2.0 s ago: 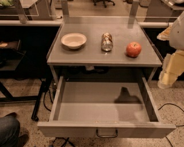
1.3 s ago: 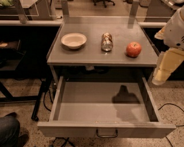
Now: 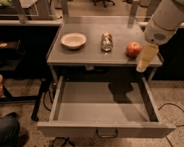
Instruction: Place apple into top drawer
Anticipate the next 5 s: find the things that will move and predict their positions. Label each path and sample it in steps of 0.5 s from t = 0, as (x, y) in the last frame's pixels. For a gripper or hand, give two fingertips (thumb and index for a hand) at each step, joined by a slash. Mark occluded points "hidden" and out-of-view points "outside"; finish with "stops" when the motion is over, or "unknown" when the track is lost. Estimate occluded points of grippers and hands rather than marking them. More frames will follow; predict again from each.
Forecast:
robot gripper: (140, 70)/(143, 38) (138, 65)/(140, 38) (136, 61)/(137, 37) (134, 55)/(135, 36) (134, 54)/(135, 36) (135, 56)/(136, 38) (135, 59)/(136, 41) (134, 59)/(135, 42) (133, 59)/(134, 42) (133, 58)/(134, 44) (133, 56)/(134, 46)
human hand: (1, 76)/(0, 82) (1, 70)/(0, 77) (1, 64)/(0, 72) (8, 70)/(0, 76) (16, 77)/(5, 83) (21, 80)/(10, 85) (22, 80)/(11, 84) (21, 82)/(10, 85) outside outside outside

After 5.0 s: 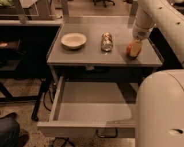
red apple: (134, 49) (139, 45) (142, 44) (149, 51) (148, 59) (143, 67) (138, 75) (126, 88) (124, 93) (119, 99) (116, 101)
robot gripper: (133, 56)/(134, 46) (137, 52)/(138, 42) (139, 51)/(141, 41) (146, 59)/(147, 47) (145, 68)/(146, 55) (140, 76)/(141, 62) (135, 84)/(137, 70) (123, 97)/(126, 84) (121, 102)/(123, 89) (115, 106)/(118, 95) (113, 108)/(116, 97)

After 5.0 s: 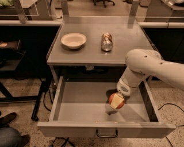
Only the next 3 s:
red apple: (116, 101) (114, 102) (112, 104) (110, 105) (109, 106) stops
robot gripper: (113, 108)/(116, 97) (110, 109)/(113, 98) (108, 109)/(111, 99) (105, 111)/(109, 101) (104, 112)/(108, 103) stops

